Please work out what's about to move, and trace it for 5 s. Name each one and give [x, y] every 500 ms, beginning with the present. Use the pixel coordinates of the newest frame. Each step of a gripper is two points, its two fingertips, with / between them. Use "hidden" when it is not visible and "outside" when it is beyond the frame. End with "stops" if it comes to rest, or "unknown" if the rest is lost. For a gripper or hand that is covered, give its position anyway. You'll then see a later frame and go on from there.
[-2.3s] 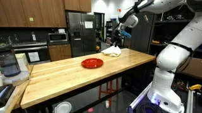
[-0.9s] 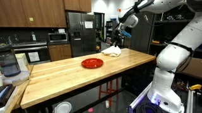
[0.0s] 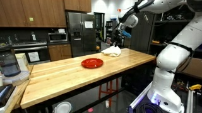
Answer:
gripper: [115, 47]/[111, 46] [113, 45]/[109, 44] [106, 35]/[101, 32] [103, 28]/[98, 24] [109, 29]/[104, 25] [114, 34]/[111, 30] [114, 42]/[110, 38] [114, 47]/[110, 43] [115, 49]/[111, 45] [115, 52]/[112, 48] [116, 53]/[113, 49]

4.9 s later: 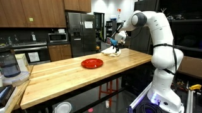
white cloth towel: [112, 51] [112, 51] [112, 51] [112, 51] [112, 51] [109, 50] [101, 49] [95, 49] [91, 52] [93, 56] [96, 57]
gripper: [116, 53]/[113, 49] [116, 54]/[114, 50] [115, 55]/[113, 51] [113, 55]/[112, 53] [113, 54]/[113, 54] [110, 51]/[109, 51] [102, 44]/[101, 43] [96, 42]/[95, 41] [97, 45]/[96, 45] [102, 50]/[102, 50] [111, 56]/[111, 56]

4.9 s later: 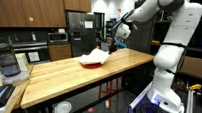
white cloth towel: [95, 57] [97, 58] [97, 58] [94, 59] [88, 60] [83, 61] [79, 62] [78, 61] [79, 59] [80, 59] [80, 62]
red plate: [92, 63] [92, 63] [92, 63] [88, 64] [85, 65] [84, 65] [84, 65] [84, 64] [84, 64] [84, 64] [83, 66]
gripper: [109, 55]/[109, 55] [113, 59]/[113, 58] [112, 58]/[111, 58] [106, 60]/[106, 60] [96, 55]/[95, 55] [88, 57]/[88, 57] [83, 57]/[83, 57] [78, 58]/[77, 58] [81, 56]/[81, 55] [87, 56]/[86, 56] [87, 67]/[86, 66]

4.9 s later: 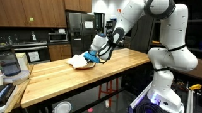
white cloth towel: [81, 61] [78, 67] [75, 64] [77, 62] [76, 64] [76, 64] [76, 64] [77, 62] [77, 61] [76, 60] [75, 60]
red plate: [84, 64] [80, 69] [78, 70] stops
gripper: [88, 64]/[87, 64] [79, 69]/[78, 69] [73, 64]/[73, 64] [78, 63]/[78, 63] [78, 65]/[78, 65] [78, 65]/[78, 65] [78, 66]/[77, 66] [80, 67]/[79, 67] [87, 63]/[86, 63] [87, 64]/[86, 63] [81, 66]/[81, 66]

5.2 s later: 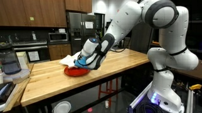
gripper: [79, 68]/[78, 68] [82, 69]/[80, 69] [80, 66]/[74, 64] [83, 61]/[76, 55] [89, 61]/[83, 54] [90, 63]/[86, 56] [89, 63]/[85, 57] [91, 63]/[88, 57] [90, 63]/[89, 59] [88, 62]/[85, 56] [90, 63]/[87, 57]

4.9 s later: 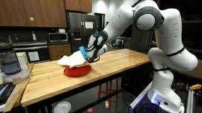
white cloth towel: [74, 60] [74, 60] [73, 60] [71, 62] [70, 63] [69, 64] [69, 65] [68, 66] stops
red plate: [78, 70] [78, 70] [77, 70] [75, 71] [72, 73] [69, 75] stops
gripper: [89, 63]/[86, 57] [90, 63]/[89, 60] [89, 63]/[89, 62] [85, 63]/[85, 63] [80, 66]/[80, 66] [83, 67]/[83, 67] [84, 66]/[83, 66] [80, 69]/[80, 68] [82, 62]/[81, 62] [81, 64]/[81, 64] [80, 65]/[79, 65]

